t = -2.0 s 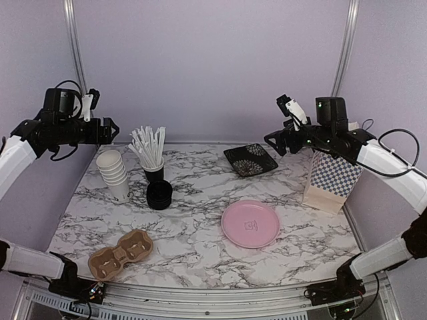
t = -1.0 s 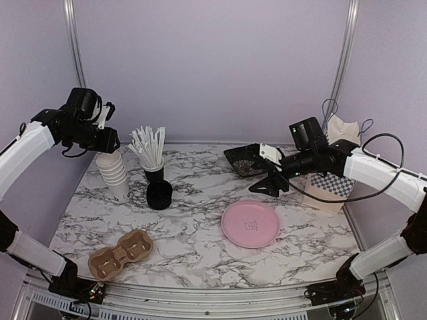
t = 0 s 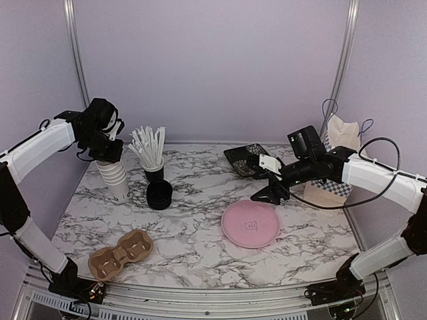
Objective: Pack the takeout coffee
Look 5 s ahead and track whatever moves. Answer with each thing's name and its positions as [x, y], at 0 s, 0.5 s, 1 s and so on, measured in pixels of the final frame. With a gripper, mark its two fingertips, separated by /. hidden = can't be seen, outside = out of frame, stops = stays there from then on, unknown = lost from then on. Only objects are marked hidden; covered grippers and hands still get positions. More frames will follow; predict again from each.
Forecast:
white paper cup: [112, 169] [109, 170] [104, 160] [109, 122] [143, 151] [171, 190] [201, 221] [215, 235] stops
pink plate: [251, 224] [251, 224] [251, 224] [251, 224] [256, 216] [265, 202] [267, 200] stops
robot's left gripper: [116, 159]/[119, 159] [117, 159]/[117, 159] [110, 147]/[110, 147] [96, 102]/[97, 102] [151, 147]/[151, 147] [177, 192]/[178, 193] [214, 228]/[214, 228] [221, 231]/[224, 241] [186, 175]/[199, 185] [164, 184]/[178, 193] [163, 191]/[172, 197]
robot's right gripper: [252, 198]/[254, 178] [252, 198]/[254, 178] [251, 196]/[252, 177] [239, 225]/[236, 207] [235, 256]/[231, 245] [252, 219]/[253, 209] [260, 194]/[262, 180] [261, 192]/[264, 179] [261, 195]/[264, 183] [261, 197]/[263, 185] [261, 198]/[263, 187]

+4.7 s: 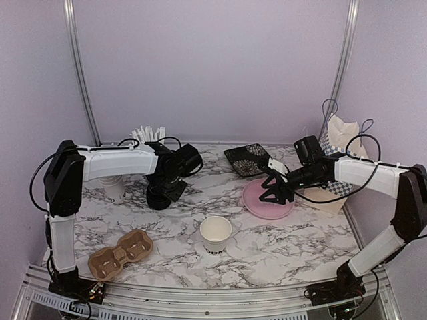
black cup lid: [159, 190] [158, 191] [158, 188] [165, 178] [204, 145] [220, 139] [222, 141] [225, 143] [227, 146] [228, 154] [227, 194]
robot's left gripper: [162, 188]/[174, 195] [165, 194]/[171, 197] [167, 196]/[169, 198] [174, 181]/[176, 182] [213, 150]/[214, 150] [225, 140]/[226, 140] [228, 140]/[228, 140] [230, 142]/[230, 143] [230, 142]/[230, 142] [202, 161]/[212, 165] [166, 191]/[183, 196]
robot's right gripper: [261, 198]/[263, 186] [261, 198]/[263, 187] [260, 199]/[263, 187] [259, 198]/[261, 187] [252, 148]/[253, 134] [238, 148]/[233, 137] [233, 149]/[226, 135] [230, 153]/[223, 138] [226, 151]/[223, 140] [231, 162]/[231, 150] [231, 204]/[226, 186]

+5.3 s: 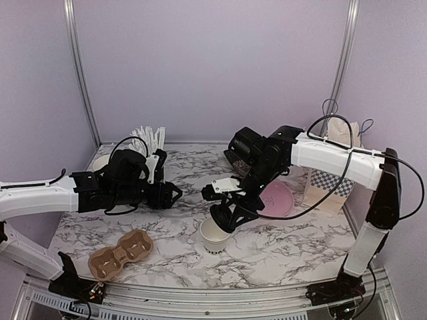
black cup lid: [222, 218] [221, 221] [218, 224] [216, 226] stops
robot's left gripper: [163, 189]/[181, 194] [161, 192]/[179, 197] [158, 193]/[176, 197] [158, 195]/[176, 198] [182, 215]/[198, 215] [192, 223]/[206, 223] [196, 224]/[208, 224] [200, 222]/[209, 222] [199, 210]/[214, 212] [187, 215]/[201, 217] [197, 230]/[209, 232]
robot's right gripper: [231, 227]/[223, 209] [229, 230]/[221, 212] [225, 232]/[218, 212] [226, 235]/[216, 209] [242, 212]/[242, 200] [236, 226]/[237, 221] [230, 225]/[231, 221] [230, 227]/[232, 226] [230, 219]/[231, 216] [230, 215]/[231, 211] [228, 217]/[229, 215]

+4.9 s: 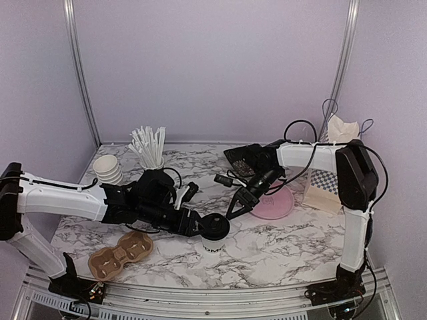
white paper cup: [214, 235] [215, 232] [214, 229] [212, 226] [211, 225] [211, 225] [210, 223] [210, 205] [211, 177] stops
black cup lid: [214, 226] [215, 224] [215, 221] [212, 217] [211, 216] [211, 215] [210, 213] [210, 195] [212, 167] stops
robot's left gripper: [195, 229]/[208, 230] [200, 233]/[211, 234] [200, 233]/[213, 236] [199, 199]/[216, 207] [162, 169]/[187, 174] [148, 168]/[175, 171] [142, 165]/[169, 167] [124, 156]/[152, 157] [102, 159]/[123, 159] [108, 153]/[122, 154] [114, 161]/[120, 161]
robot's right gripper: [228, 218]/[230, 215] [228, 219]/[229, 217] [228, 217]/[230, 216] [237, 197]/[237, 189] [225, 212]/[223, 190] [215, 222]/[211, 201] [214, 220]/[212, 203] [212, 189]/[215, 175] [211, 174]/[218, 162] [217, 171]/[226, 155] [243, 202]/[246, 187]

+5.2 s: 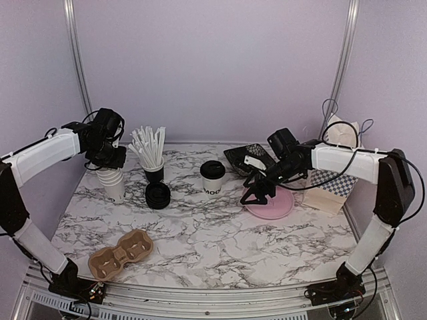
white paper cup: [110, 173] [107, 155] [122, 136] [198, 187] [223, 232] stops
black cup lid: [157, 193] [157, 193] [157, 193] [157, 193] hidden hidden [157, 193] [157, 193] [157, 193] [162, 186] [171, 174]
robot's left gripper: [117, 163]/[118, 163] [107, 148]/[108, 148] [127, 115]/[128, 115] [209, 195]/[210, 196] [231, 236]/[232, 236] [229, 231]/[233, 244] [160, 171]/[173, 176] [137, 180]/[148, 183] [142, 186]/[152, 187] [146, 188]/[149, 189] [149, 180]/[151, 180]
robot's right gripper: [242, 202]/[245, 186] [241, 201]/[243, 185] [241, 202]/[243, 186] [247, 192]/[253, 178] stops

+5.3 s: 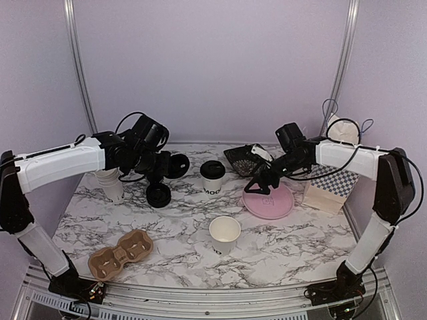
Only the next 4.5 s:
black cup lid: [177, 166] [206, 139] [213, 132] [214, 134] [216, 137] [231, 154] [233, 190] [234, 214] [232, 219] [228, 226]
robot's left gripper: [165, 166]/[167, 166] [202, 142]/[203, 141] [209, 139]/[209, 138] [211, 140]/[212, 139] [208, 144]/[213, 140] [179, 160]/[191, 157] [170, 171]/[183, 170] [169, 173]/[183, 172] [168, 175]/[182, 175] [167, 181]/[181, 181]
robot's right gripper: [246, 190]/[251, 175] [233, 143]/[235, 123] [220, 146]/[222, 127] [213, 146]/[215, 132] [213, 144]/[215, 133] [232, 170]/[232, 152] [242, 214]/[235, 194] [242, 225]/[235, 206] [240, 231]/[233, 212] [238, 237]/[229, 214]

